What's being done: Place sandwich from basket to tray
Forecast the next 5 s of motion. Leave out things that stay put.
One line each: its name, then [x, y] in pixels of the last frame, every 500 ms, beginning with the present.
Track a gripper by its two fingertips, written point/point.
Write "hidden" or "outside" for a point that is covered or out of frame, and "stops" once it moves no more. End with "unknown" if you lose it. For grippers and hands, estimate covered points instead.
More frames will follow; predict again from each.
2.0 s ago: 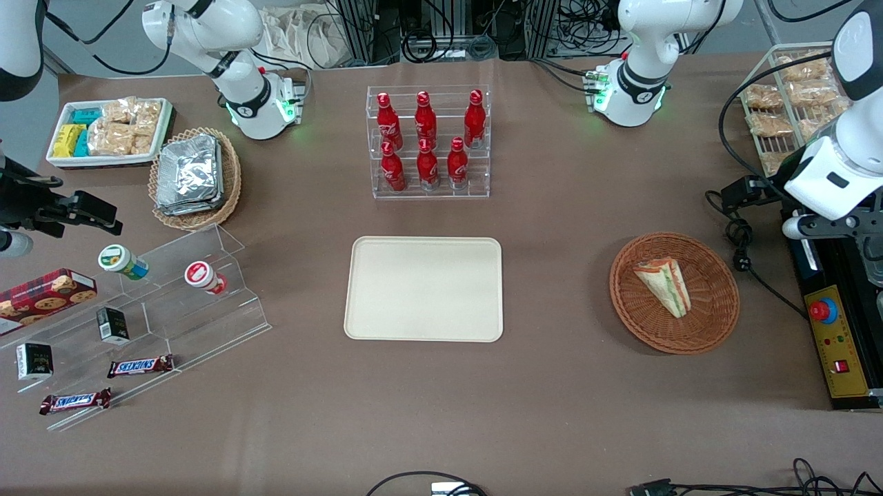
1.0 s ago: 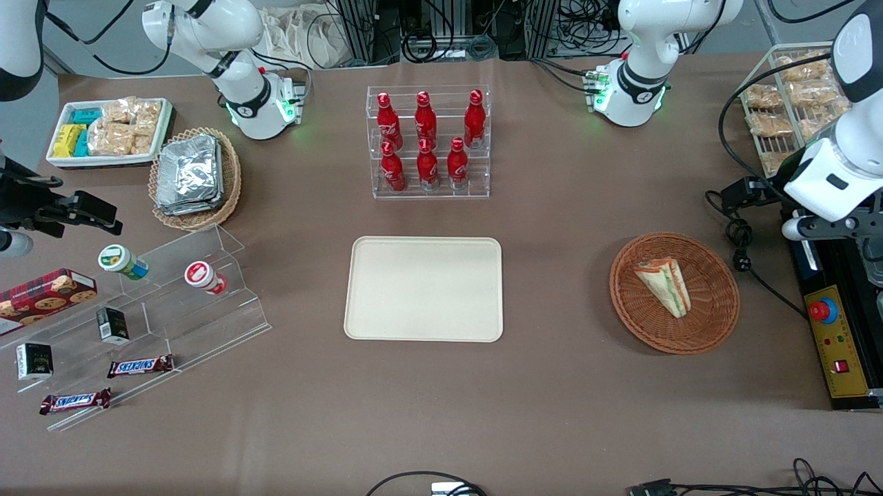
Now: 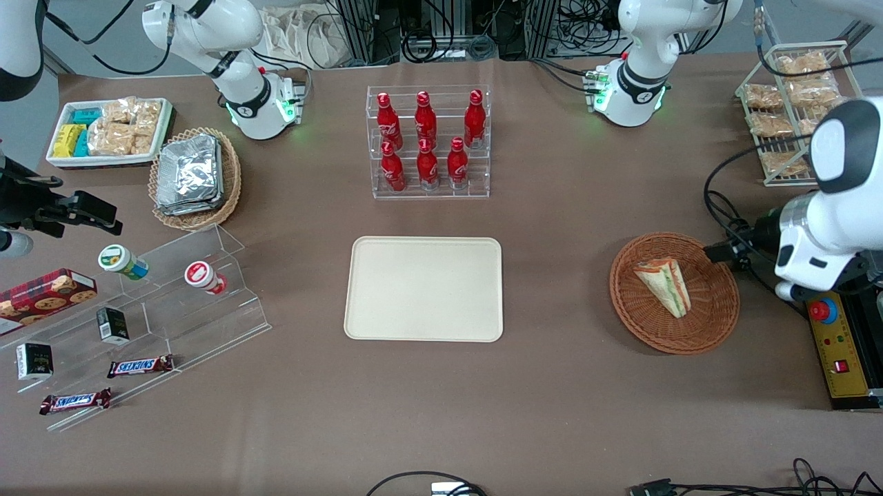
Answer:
triangular sandwich: [665, 285] [665, 285] [665, 285] [665, 285] [665, 285] [665, 285] [666, 285] [661, 280] [640, 281] hidden hidden
gripper: [708, 252]/[749, 233] [699, 276]/[734, 255] [676, 295]/[706, 272] [661, 302]/[689, 280] [653, 296]/[679, 274] [649, 291]/[673, 271] [657, 286]/[666, 277] [657, 276]/[665, 270] [626, 278]/[635, 275] [600, 279]/[610, 279] [547, 272]/[557, 272]

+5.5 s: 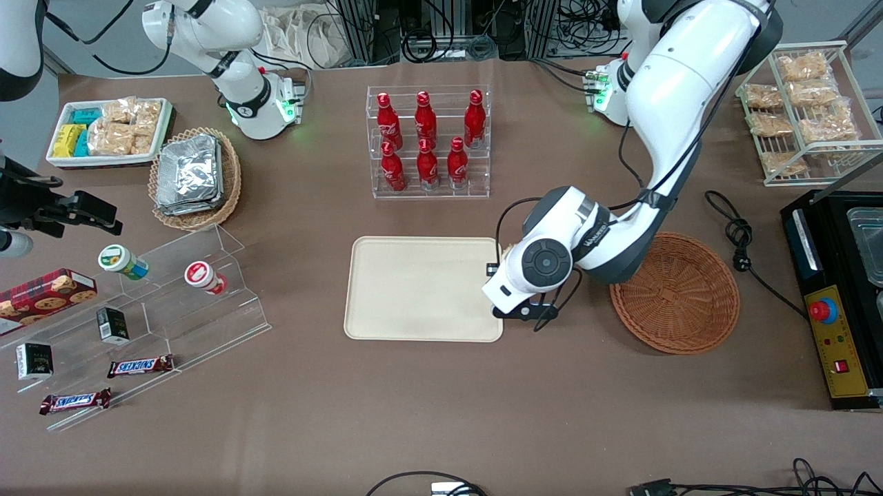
gripper: [508, 272]/[517, 272] [482, 272]/[491, 272] [474, 273]/[485, 273] [463, 281]/[496, 281] [466, 289]/[503, 286] [511, 291]/[554, 286] [602, 262]/[653, 256] [675, 240]/[728, 228] [726, 231]/[780, 222] [721, 226]/[775, 217] [720, 221]/[774, 212]

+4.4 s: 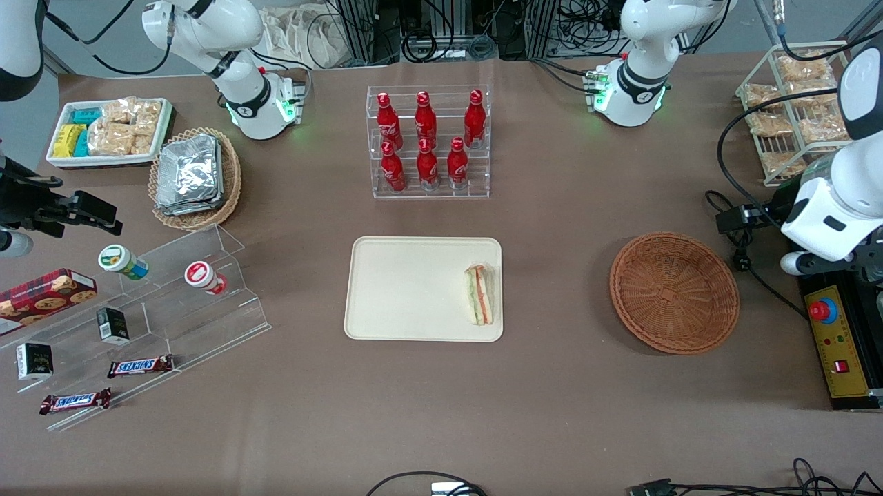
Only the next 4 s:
gripper: [722, 228]/[776, 219] [720, 222]/[775, 214] [721, 220]/[775, 211] [733, 211]/[789, 203] [725, 210]/[780, 202] [726, 215]/[782, 213] stops

